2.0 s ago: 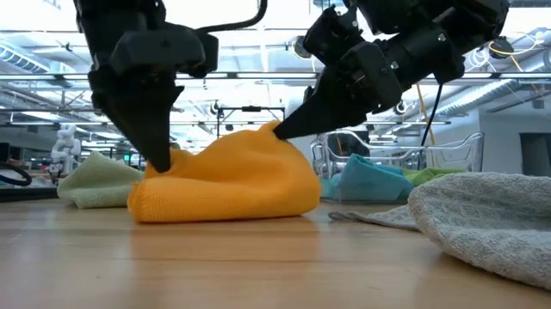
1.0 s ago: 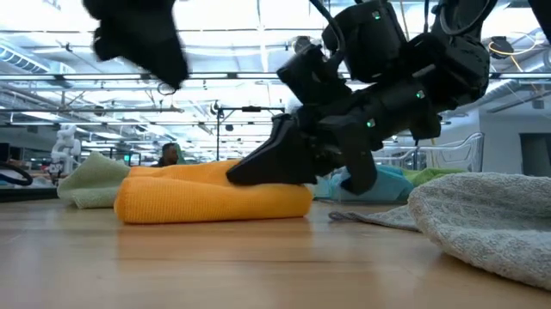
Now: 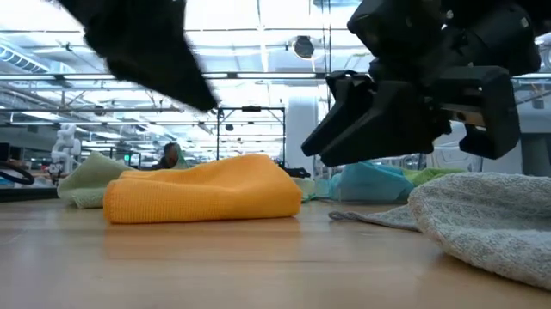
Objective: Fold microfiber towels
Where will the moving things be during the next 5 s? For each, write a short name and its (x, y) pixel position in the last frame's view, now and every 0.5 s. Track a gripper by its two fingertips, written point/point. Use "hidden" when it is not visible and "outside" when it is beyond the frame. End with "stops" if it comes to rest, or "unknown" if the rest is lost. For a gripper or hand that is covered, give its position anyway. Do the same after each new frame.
orange microfiber towel: (207, 191) (207, 191) (208, 189) (202, 179) (224, 170) (257, 147) (313, 95) (385, 90) (417, 121) (423, 136) (425, 145)
robot's left gripper: (206, 113)/(213, 109) (192, 181)/(191, 206) (169, 222)/(167, 230) (187, 169)/(187, 169) (219, 145)/(219, 145) (233, 137)/(235, 136) (226, 70)/(235, 68) (220, 75)/(227, 77) (222, 88)/(230, 92) stops
robot's right gripper: (319, 160)/(306, 152) (319, 180)/(304, 167) (316, 175)/(301, 162) (284, 129)/(274, 114) (263, 174)/(256, 151) (267, 159)/(266, 158) (318, 81)/(318, 81) (392, 69)/(392, 68) (416, 107)/(416, 106) (416, 116)/(416, 115) (419, 135)/(418, 132)

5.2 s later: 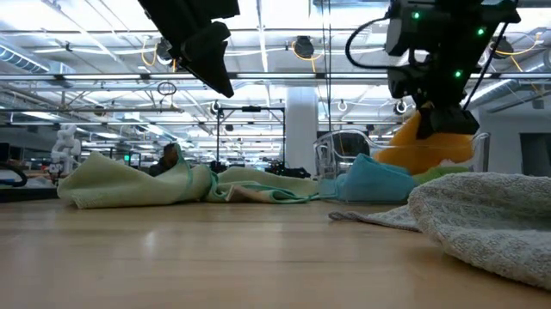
orange microfiber towel: (425, 149) (433, 152) (436, 151) (436, 152) (436, 158) (436, 161) (436, 160) (439, 160) stops
robot's left gripper: (222, 91)/(230, 96) (223, 95)/(230, 98) (223, 96)/(229, 99) (226, 93)/(231, 95) (225, 91)/(230, 93) (225, 92)/(230, 93) (224, 90)/(229, 92) (224, 90)/(229, 91) (214, 104)/(218, 109) (190, 144)/(188, 154) (182, 155)/(167, 165)
robot's right gripper: (420, 135)/(418, 130) (424, 149)/(420, 141) (427, 130)/(423, 130) (414, 116)/(414, 118) (440, 157)/(440, 157) (447, 174)/(447, 174) (412, 133)/(412, 133) (416, 164)/(416, 164) (423, 176)/(423, 176) (405, 118)/(405, 118) (401, 113)/(401, 113)

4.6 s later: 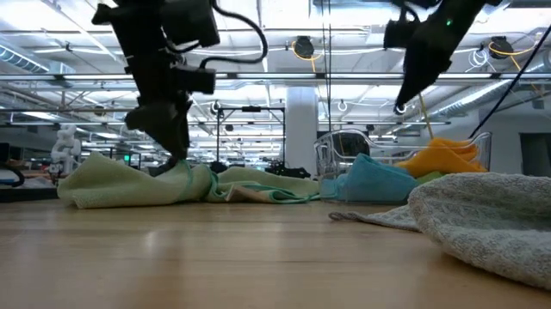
pale green towel with green trim: (135, 184) (135, 184) (137, 183) (142, 148) (140, 137) (138, 127) (135, 118) (130, 117) (128, 117) (155, 97) (175, 87)
robot's left gripper: (187, 147)/(181, 158) (183, 156)/(168, 165) (180, 153)/(179, 153) (193, 50)/(192, 50) outside outside outside outside outside outside outside
robot's right gripper: (399, 105)/(399, 105) (404, 121)/(404, 121) (380, 95)/(380, 95) (313, 67)/(313, 70) (230, 73)/(237, 82) (206, 100)/(209, 110) (233, 116)/(238, 118) (247, 158)/(249, 152) (240, 178)/(241, 174) (254, 102)/(254, 102) outside

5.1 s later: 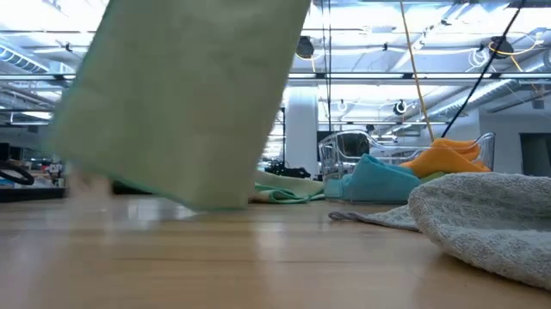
pale green towel with green trim: (179, 86) (186, 91) (194, 96) (202, 112) (211, 146) (220, 180) (212, 196) (205, 212) (200, 225) stops
robot's right gripper: outside outside outside outside (463, 59)/(463, 59) (370, 116)/(370, 116) (364, 142)/(364, 142) (355, 144)/(353, 144) (377, 138)/(368, 140) (384, 106)/(373, 112) (327, 77)/(320, 81)

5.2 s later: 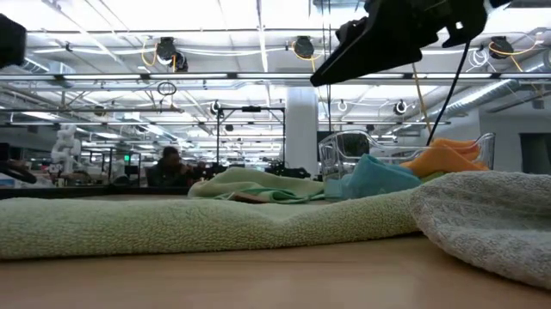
pale green towel with green trim: (200, 225) (197, 220) (195, 215) (188, 206) (182, 202) (181, 201) (184, 200) (194, 199) (203, 198) stops
robot's left gripper: outside outside (30, 203)/(31, 204) (86, 169)/(86, 170) (111, 150)/(111, 150) (118, 147)/(118, 148) (117, 145)/(117, 145) (32, 166)/(36, 167) outside (32, 185)/(43, 184) (40, 221)/(72, 200)
robot's right gripper: (323, 80)/(314, 83) (322, 79)/(310, 82) (273, 67)/(270, 74) (164, 103)/(169, 111) (133, 119)/(134, 127) (131, 134)/(131, 136) (126, 130)/(126, 130) (153, 124)/(153, 124) (192, 113)/(192, 113) (195, 119)/(195, 119) (197, 123)/(197, 123)

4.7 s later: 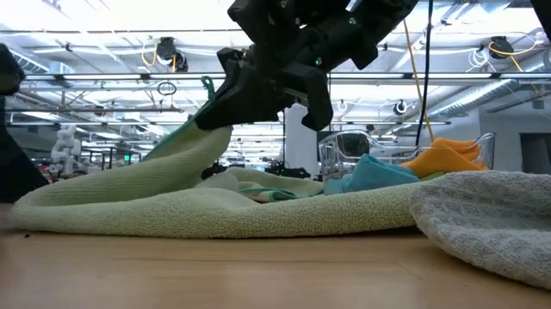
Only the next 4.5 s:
pale green towel with green trim: (203, 197) (203, 197) (203, 168) (197, 119) (175, 85) (184, 101) (199, 86) (205, 115) (215, 148) (214, 162)
robot's left gripper: (33, 200)/(47, 190) (54, 224)/(87, 201) (56, 203)/(57, 202) outside outside outside outside (171, 10)/(171, 10) (167, 92)/(167, 92) (151, 117)/(151, 117)
robot's right gripper: (197, 122)/(197, 122) (199, 125)/(199, 125) (201, 113)/(201, 113) outside outside outside outside (270, 9)/(270, 9) (260, 88)/(260, 88) (266, 118)/(266, 118)

